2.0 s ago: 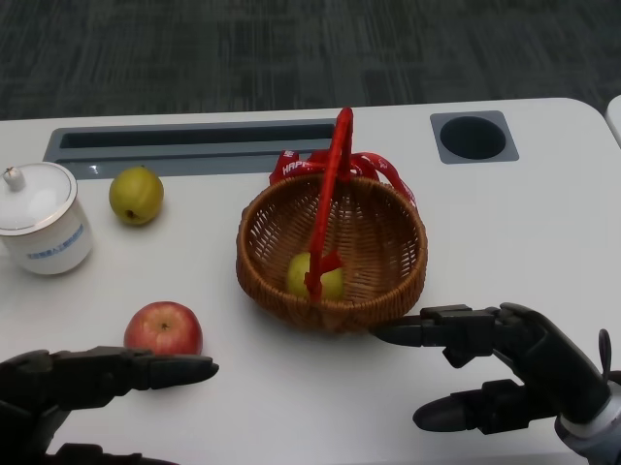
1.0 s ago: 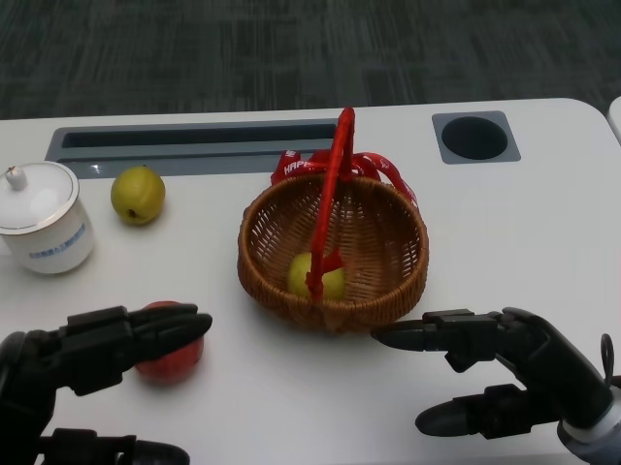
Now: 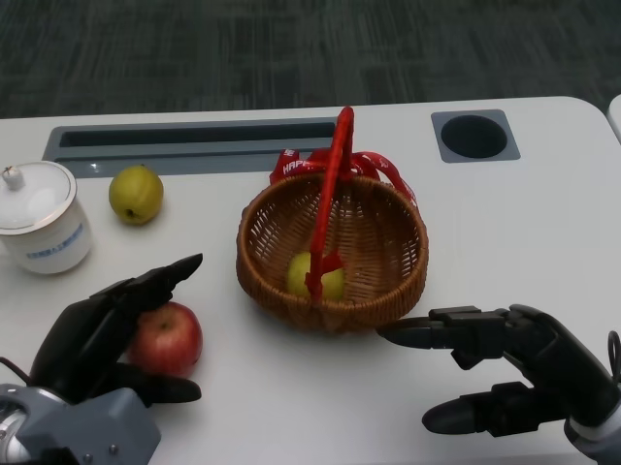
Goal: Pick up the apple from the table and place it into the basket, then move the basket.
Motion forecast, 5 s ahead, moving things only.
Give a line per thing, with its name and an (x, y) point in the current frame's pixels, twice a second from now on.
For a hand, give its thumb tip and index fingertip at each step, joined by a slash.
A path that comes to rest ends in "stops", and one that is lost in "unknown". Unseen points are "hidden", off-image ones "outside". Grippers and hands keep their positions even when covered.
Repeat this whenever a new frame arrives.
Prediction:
red apple: (163, 342) (168, 332) (187, 316) (209, 260) (241, 209) (270, 201) (289, 217) (292, 220) (288, 254) (287, 247) (288, 246)
yellow-green pear: (315, 279) (315, 279) (315, 279) (315, 279) (315, 279) (315, 279) (321, 278) (344, 262) (356, 264) (343, 272) (342, 272)
left robot hand: (201, 392)/(203, 257) (204, 386)/(200, 263) (224, 368)/(217, 251) (249, 312)/(234, 191) (278, 259)/(264, 140) (300, 244)/(293, 135) (313, 258)/(315, 151) (310, 264)/(301, 114) (274, 261)/(278, 71) (237, 327)/(250, 149) (231, 356)/(247, 191)
right robot hand: (422, 420)/(377, 331) (427, 422)/(380, 332) (428, 426)/(379, 334) (427, 428)/(378, 336) (426, 434)/(378, 341) (431, 439)/(383, 344) (435, 444)/(387, 348) (436, 444)/(389, 348) (436, 443)/(389, 347) (457, 371)/(413, 289) (436, 330)/(385, 259)

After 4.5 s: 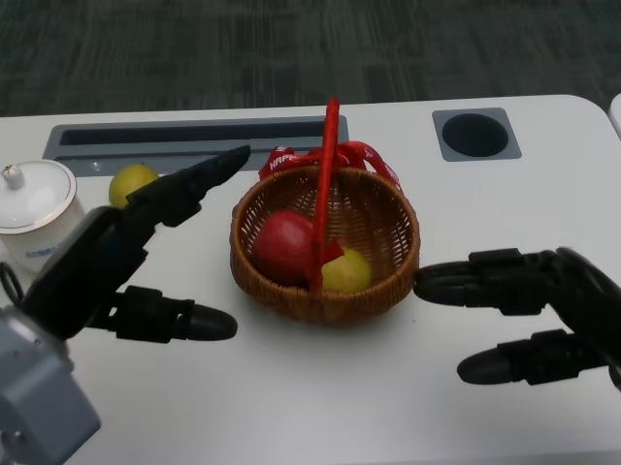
red apple: (287, 247) (288, 246) (288, 245) (291, 241) (357, 214) (357, 207) (312, 215) (276, 222) stops
wicker basket with red handle: (325, 234) (325, 234) (325, 234) (332, 232) (367, 227) (363, 223) (333, 221) (309, 219) stops
yellow-green pear: (343, 272) (342, 272) (342, 272) (344, 272) (378, 266) (373, 262) (340, 260) (314, 259) (312, 259) stops
left robot hand: (237, 327)/(250, 149) (231, 356)/(247, 191) (225, 384)/(244, 232) (232, 411)/(250, 264) (240, 409)/(252, 261) (244, 406)/(251, 263) (245, 403)/(248, 268) (248, 400)/(247, 273) (253, 398)/(252, 274) (257, 398)/(256, 276) (256, 404)/(250, 282)
right robot hand: (457, 371)/(413, 289) (436, 330)/(385, 259) (415, 289)/(357, 230) (430, 286)/(370, 239) (448, 331)/(395, 283) (432, 322)/(382, 279) (394, 278)/(344, 243) (366, 248)/(314, 220) (377, 280)/(315, 246) (383, 304)/(315, 267) (365, 299)/(313, 269)

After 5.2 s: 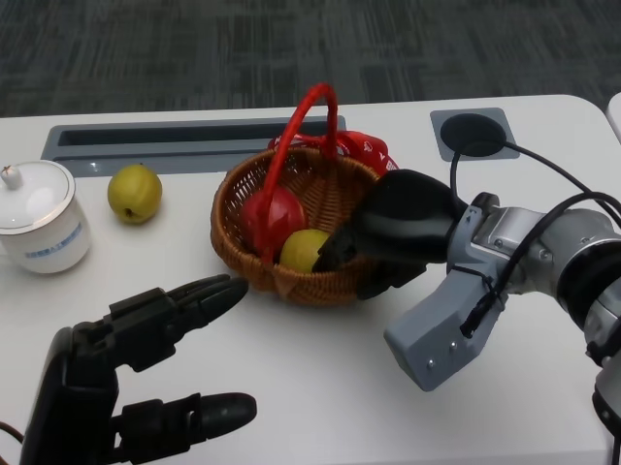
red apple: (272, 221) (338, 193) (404, 165) (465, 143) (477, 140) (472, 137) (493, 144) stops
wicker basket with red handle: (305, 217) (366, 195) (428, 172) (486, 154) (499, 151) (485, 147) stops
yellow-green pear: (309, 256) (363, 232) (417, 208) (467, 188) (483, 182) (469, 176) (461, 174) stops
left robot hand: (256, 407)/(247, 285) (240, 428)/(237, 341) (223, 448)/(227, 396) (211, 463)/(220, 444) (222, 463)/(232, 450) (240, 463)/(251, 438) (259, 463)/(269, 418) (248, 463)/(257, 375) (228, 436)/(234, 323) (213, 417)/(218, 292) (207, 418)/(213, 294)
right robot hand: (358, 296)/(312, 270) (400, 274)/(364, 247) (443, 251)/(415, 225) (484, 232)/(463, 205) (505, 234)/(477, 199) (505, 234)/(466, 173) (514, 214)/(478, 119) (476, 227)/(450, 112) (444, 307)/(400, 187) (410, 365)/(356, 261) (383, 367)/(335, 288)

